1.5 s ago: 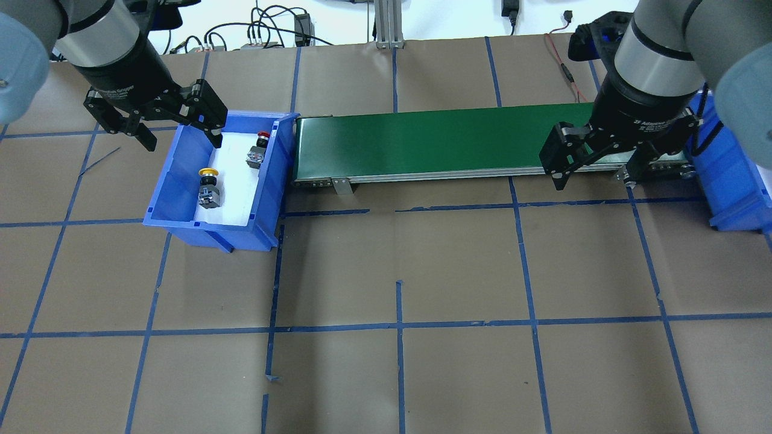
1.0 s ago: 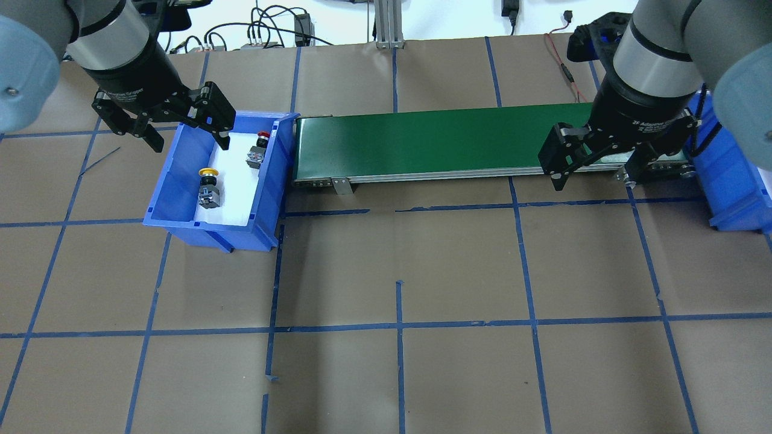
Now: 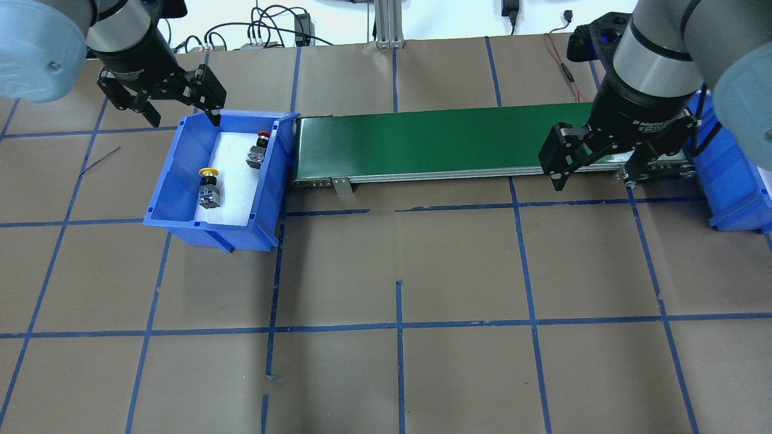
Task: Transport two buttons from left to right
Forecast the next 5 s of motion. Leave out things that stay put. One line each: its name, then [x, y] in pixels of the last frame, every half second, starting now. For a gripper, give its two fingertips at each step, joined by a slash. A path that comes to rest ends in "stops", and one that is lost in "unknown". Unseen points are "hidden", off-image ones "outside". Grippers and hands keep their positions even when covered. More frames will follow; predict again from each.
red-capped push button: [257, 151] [257, 151] [257, 151] [257, 151] [257, 151] [257, 151] [257, 150] [256, 150] [256, 150] [249, 139] [249, 124]
robot's left gripper: [161, 124]/[216, 124] [169, 122]/[214, 122] [199, 136]/[238, 139] [220, 144]/[256, 150] [233, 141]/[267, 147] [233, 142]/[268, 146] [237, 148]/[272, 150] [242, 151]/[273, 153] [248, 152]/[268, 153] [237, 137]/[254, 136] [236, 121]/[254, 118]

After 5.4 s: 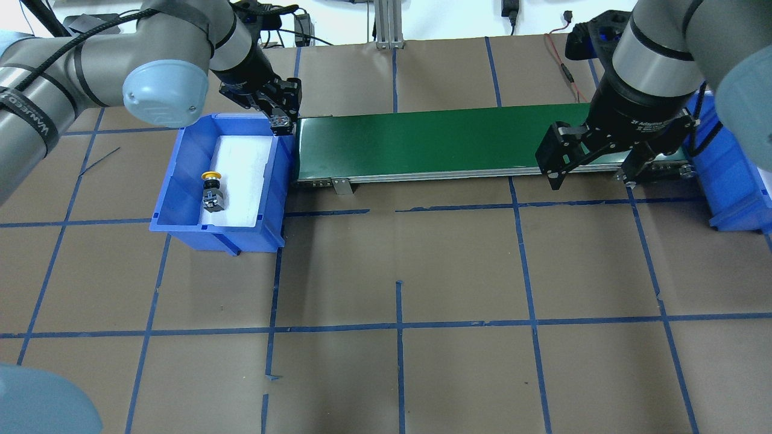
red-capped push button: [281, 116] [303, 129] [315, 137] [322, 140] [329, 142] [335, 142] [342, 141] [349, 141] [355, 141] [361, 141] [366, 140]
robot's left gripper: [275, 117]/[294, 117] [302, 127]/[319, 131] [311, 140]/[329, 141] [313, 138]/[341, 137] [271, 116]/[315, 109] [210, 131]/[256, 126] [200, 155]/[245, 153] [207, 177]/[251, 172] [213, 181]/[255, 177] [210, 185]/[253, 180] [208, 193]/[251, 186]
robot's right gripper: [555, 184]/[623, 173] [555, 184]/[623, 174] [555, 184]/[623, 174] [556, 184]/[624, 173] [555, 183]/[623, 173] [554, 184]/[622, 173] [549, 182]/[617, 172] [544, 173]/[610, 164] stops

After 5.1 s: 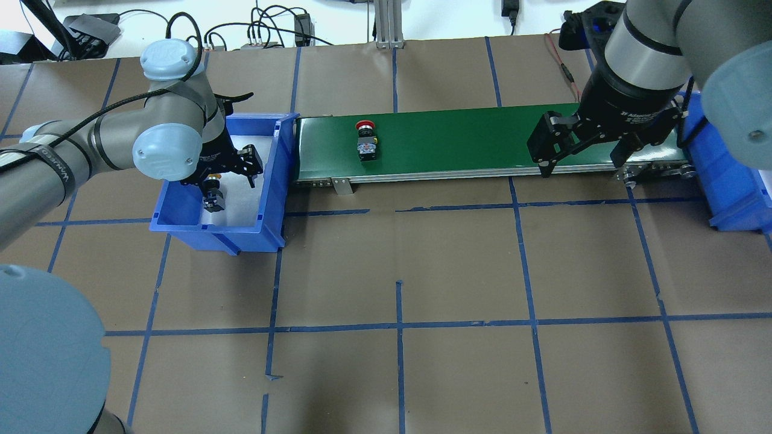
red-capped push button: [367, 140] [374, 140] [379, 140] [387, 139] [394, 139] [400, 139] [407, 138] [412, 137] [418, 137] [423, 137] [430, 136]
robot's left gripper: [206, 194]/[250, 188] [200, 191]/[244, 185] [202, 198]/[246, 192] [211, 193]/[240, 189] [221, 187]/[226, 186] [223, 170]/[229, 169] [226, 170]/[239, 167] [194, 180]/[238, 180] [209, 173]/[249, 183] stops

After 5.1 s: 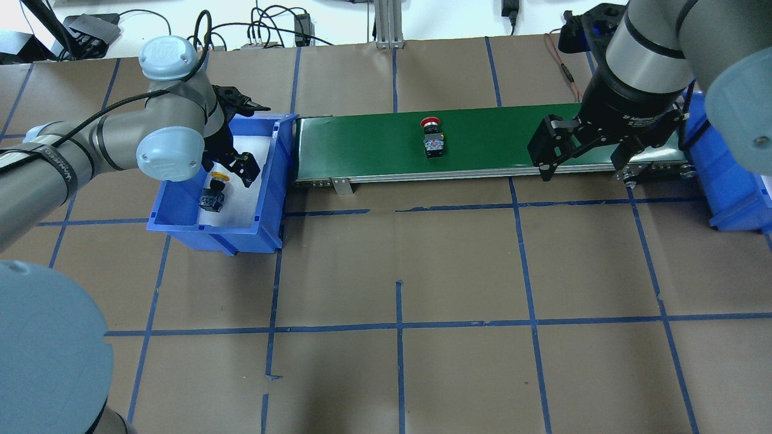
red-capped push button: [432, 136] [438, 136] [443, 136] [448, 136] [456, 136] [460, 136] [468, 135] [475, 135] [479, 135] [486, 134] [490, 134]
robot's left gripper: [212, 170]/[248, 183] [211, 168]/[247, 181] [208, 169]/[241, 182] [212, 171]/[233, 180] [218, 164]/[229, 167] [221, 145]/[233, 146] [236, 121]/[249, 119] [275, 115]/[288, 112] [304, 113]/[316, 108] stops
robot's right gripper: [546, 175]/[612, 165] [546, 175]/[612, 165] [547, 176]/[614, 166] [546, 176]/[612, 166] [546, 177]/[613, 168] [547, 178]/[613, 168] [546, 178]/[612, 167] [548, 175]/[614, 165] [534, 154]/[593, 146] [506, 144]/[556, 139] [496, 146]/[542, 144]

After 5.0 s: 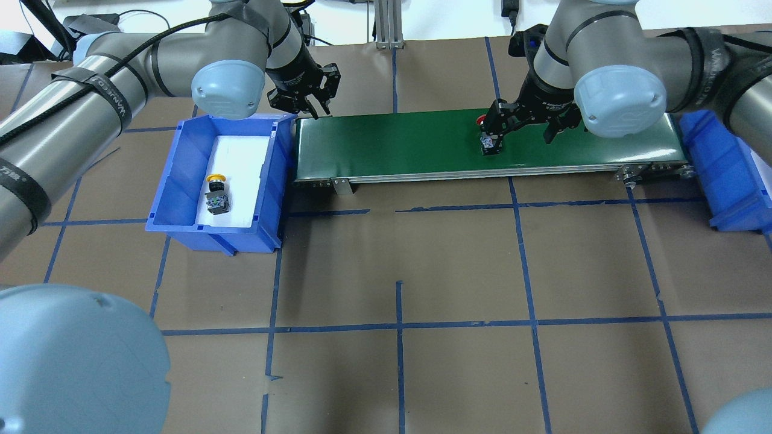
red-capped push button: [490, 134] [497, 134] [505, 134] [512, 133] [520, 129] [656, 98] [727, 93] [769, 115] [765, 155] stops
yellow-capped push button: [217, 194] [217, 194] [217, 194] [217, 194] [217, 194] [222, 193] [222, 190] [223, 188] [223, 188] [221, 183] [220, 178]
robot's left gripper: [311, 114]/[322, 110] [240, 114]/[266, 109] [200, 153]/[230, 146] [214, 179]/[242, 168] [210, 195]/[241, 186] [214, 201]/[242, 192] [209, 181]/[236, 174] [206, 185]/[240, 178] [210, 193]/[243, 188] [216, 197]/[241, 194] [215, 184]/[233, 182]
robot's right gripper: [496, 146]/[542, 143] [492, 144]/[536, 142] [490, 134]/[533, 132] [498, 138]/[534, 136] [523, 132]/[542, 131] [653, 106]/[673, 101] outside outside [769, 162]/outside stops

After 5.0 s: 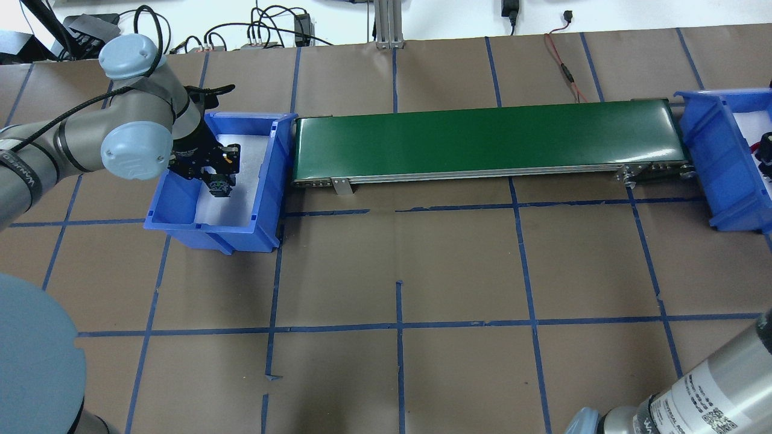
yellow-capped push button: [220, 178] [224, 166] [254, 129] [278, 111] [303, 111] [314, 112] [317, 114] [321, 116] [321, 116] [321, 121] [322, 134]
robot's left gripper: [215, 185]/[234, 183] [228, 160]/[247, 156] [262, 122]/[281, 114] [290, 118]/[308, 108] [302, 119]/[319, 109] [312, 120]/[328, 110] [316, 122]/[332, 112] [318, 123]/[334, 113] [318, 123]/[334, 114] [318, 126]/[334, 116] [319, 140]/[336, 132]
robot's right gripper: [770, 167]/outside [761, 173]/outside [757, 173]/outside [764, 170]/outside outside outside [721, 125]/outside [640, 129]/[699, 120] [619, 138]/[677, 131] [616, 141]/[675, 134] [602, 144]/[661, 136]

